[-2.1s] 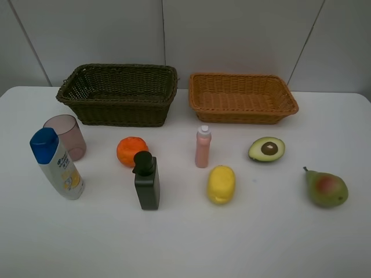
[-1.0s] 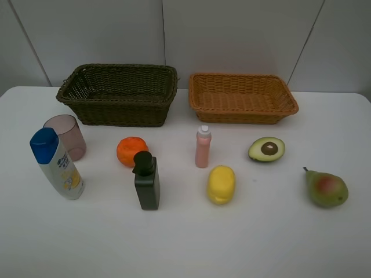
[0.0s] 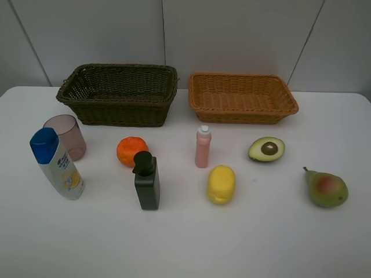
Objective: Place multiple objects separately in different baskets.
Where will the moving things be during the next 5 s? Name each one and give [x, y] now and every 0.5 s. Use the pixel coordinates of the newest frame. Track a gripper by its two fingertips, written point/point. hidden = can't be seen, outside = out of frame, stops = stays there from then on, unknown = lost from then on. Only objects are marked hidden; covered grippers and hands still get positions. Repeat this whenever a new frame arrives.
black robot gripper: outside outside outside [348, 165]/[370, 162] [329, 178]/[370, 173] [314, 186]/[364, 180] [306, 193]/[352, 186] [306, 194]/[352, 188] [305, 199]/[350, 192] [310, 199]/[346, 191] [309, 197]/[346, 189]

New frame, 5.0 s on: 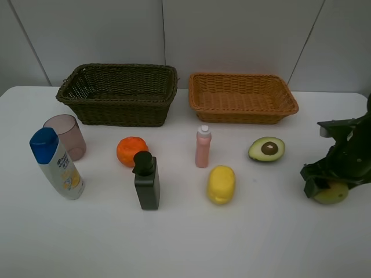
green and red pear: [328, 186] [332, 157] [334, 116] [311, 76] [287, 70] [269, 77] [267, 82] [265, 86] [260, 98] [257, 98] [257, 98]
black robot gripper: [309, 197]/[346, 189] [312, 168]/[350, 161] [312, 126]/[352, 120] [290, 83]/[327, 80] [270, 76]/[302, 74] [253, 82]/[283, 80] [252, 87]/[281, 85] [251, 87]/[282, 85] [248, 85]/[282, 85] [248, 87]/[282, 87] [257, 103]/[281, 94]

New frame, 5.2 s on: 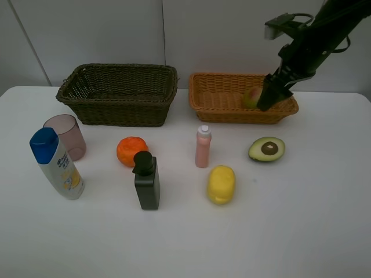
black robot gripper: [261, 109]/[281, 97] [262, 126]/[274, 110] [267, 152]/[273, 130] [266, 159]/[272, 137] [267, 166]/[272, 143] [268, 168]/[272, 145] [267, 171]/[271, 147] [266, 172]/[270, 148] [266, 169]/[270, 148] stops

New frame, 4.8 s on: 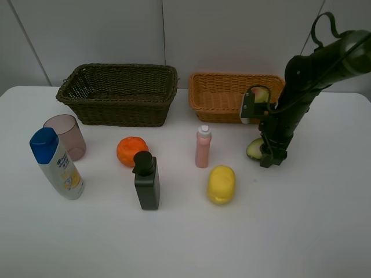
avocado half: [264, 149] [266, 148] [268, 147] [263, 128] [250, 88] [242, 63] [240, 64] [241, 71] [233, 84] [221, 101] [221, 100]
black robot gripper: [264, 166]/[268, 148] [267, 166]/[270, 147] [269, 165]/[273, 146] [263, 147]/[267, 127] [246, 108]/[252, 91] [235, 83]/[242, 68] [230, 83]/[237, 69] [229, 90]/[235, 76] [228, 90]/[234, 76] stops

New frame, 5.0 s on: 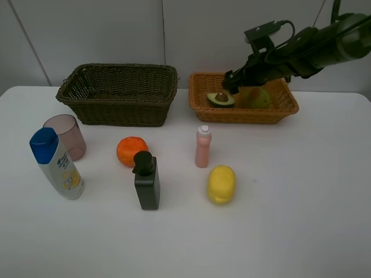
black robot gripper: [227, 90]/[233, 74] [228, 88]/[236, 73] [235, 104]/[248, 89] [233, 126]/[255, 115] [223, 148]/[252, 144] [213, 170]/[250, 173] [206, 184]/[248, 191] [206, 186]/[249, 192] [211, 188]/[245, 193] [213, 190]/[242, 193] [213, 190]/[242, 193]

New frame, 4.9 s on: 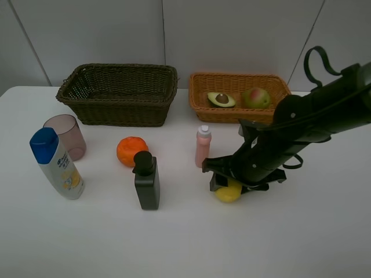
avocado half: [221, 100] [221, 100] [221, 100] [221, 100] [221, 100] [221, 100] [221, 100] [221, 100] [221, 100] [217, 99] [206, 98]
yellow mango: [228, 184] [228, 183] [229, 177] [235, 152] [247, 100] [248, 73] [237, 76] [238, 75] [243, 79] [236, 93] [234, 97]
black robot gripper: [213, 190]/[242, 193] [213, 190]/[242, 192] [213, 186]/[244, 186] [219, 164]/[250, 160] [231, 111]/[261, 106] [234, 79]/[260, 77] [225, 84]/[248, 83] [226, 82]/[249, 81] [231, 82]/[255, 81] [225, 86]/[254, 85] [224, 85]/[257, 85]

